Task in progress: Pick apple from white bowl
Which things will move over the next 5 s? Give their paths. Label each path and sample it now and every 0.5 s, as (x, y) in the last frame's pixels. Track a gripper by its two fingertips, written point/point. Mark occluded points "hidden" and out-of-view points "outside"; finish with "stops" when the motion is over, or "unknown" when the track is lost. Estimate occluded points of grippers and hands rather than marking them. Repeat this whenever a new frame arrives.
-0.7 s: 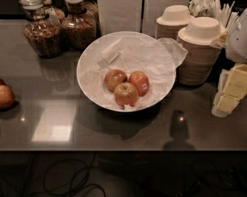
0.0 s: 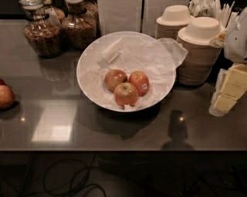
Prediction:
robot gripper with yellow fingers: (217, 114)/(229, 53) (195, 108)/(209, 49) (178, 105)/(193, 47) (157, 104)/(171, 47) (131, 104)/(144, 49) (129, 103)/(143, 51) (113, 101)/(130, 53) (96, 99)/(116, 55) (94, 98)/(114, 57) (96, 97)/(115, 58) (98, 94)/(116, 58)

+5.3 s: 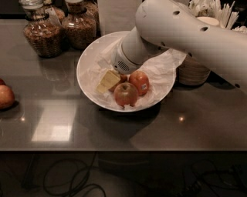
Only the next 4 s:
red-yellow apple: (115, 80) (115, 80) (116, 80) (115, 81) (115, 82) (115, 82) (115, 81) (116, 78) (117, 69)
robot gripper with yellow fingers: (100, 93)/(117, 58) (103, 95)/(119, 61) (105, 96)/(121, 63) (106, 93)/(119, 69) (107, 91)/(117, 72) (108, 89)/(117, 73) (107, 88)/(117, 73) (108, 85)/(117, 69) (110, 75)/(118, 60)

